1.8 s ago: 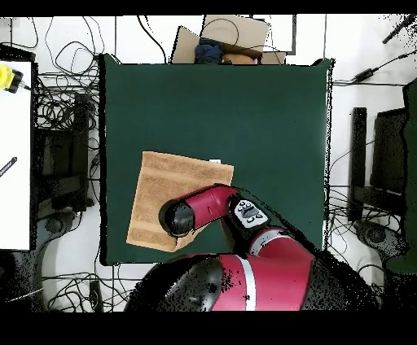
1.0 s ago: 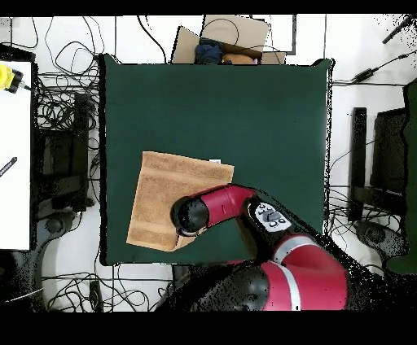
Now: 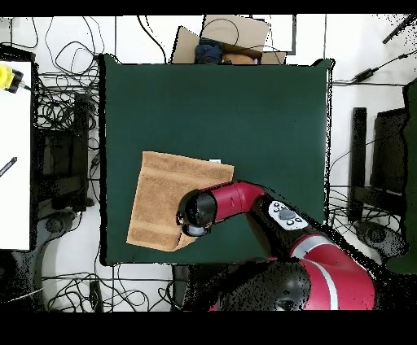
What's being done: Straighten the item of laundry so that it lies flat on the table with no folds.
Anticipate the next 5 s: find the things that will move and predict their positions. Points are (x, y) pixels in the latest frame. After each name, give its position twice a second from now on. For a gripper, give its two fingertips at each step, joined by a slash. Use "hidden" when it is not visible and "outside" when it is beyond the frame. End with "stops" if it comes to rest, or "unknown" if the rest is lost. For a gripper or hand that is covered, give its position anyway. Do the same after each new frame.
gripper: (186, 221)/(197, 221) (182, 222)/(194, 222) (183, 222)/(196, 222) (183, 220)/(196, 220) (177, 220)/(189, 219) (168, 215)/(181, 214) (165, 206)/(177, 206) (173, 208)/(184, 208) (193, 214)/(205, 215) (211, 239)/(223, 241) (201, 266)/(212, 263)

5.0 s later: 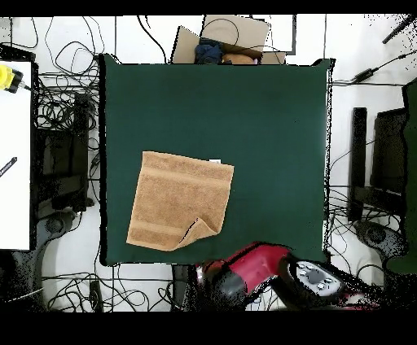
gripper: (201, 266)/(212, 263) (156, 271)/(168, 266) (180, 275)/(192, 273) (176, 277)/(188, 275) (160, 267)/(172, 265) (163, 255)/(175, 253) (164, 253)/(176, 251) (164, 253)/(176, 251) (169, 253)/(180, 252) (168, 253)/(181, 252) (166, 250)/(178, 249)

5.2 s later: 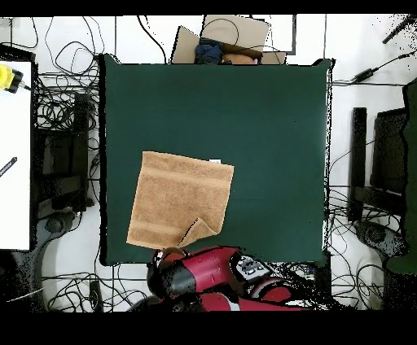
gripper: (164, 250)/(177, 250) (162, 246)/(174, 246) (162, 242)/(174, 241) (161, 235)/(173, 235) (155, 229)/(168, 229) (153, 232)/(165, 232) (155, 236)/(166, 236) (159, 239)/(171, 238) (164, 238)/(175, 237) stops

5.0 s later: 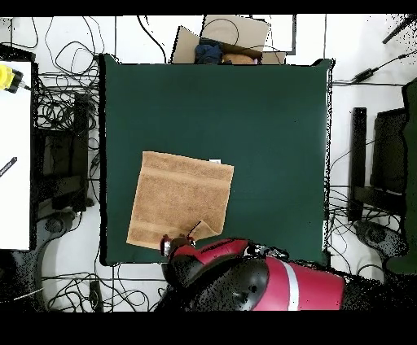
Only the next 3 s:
gripper: (166, 236)/(178, 235) (166, 247)/(178, 246) (174, 260)/(185, 259) (176, 262)/(188, 261) (172, 258)/(185, 259) (167, 243)/(180, 242) (151, 202)/(164, 200)

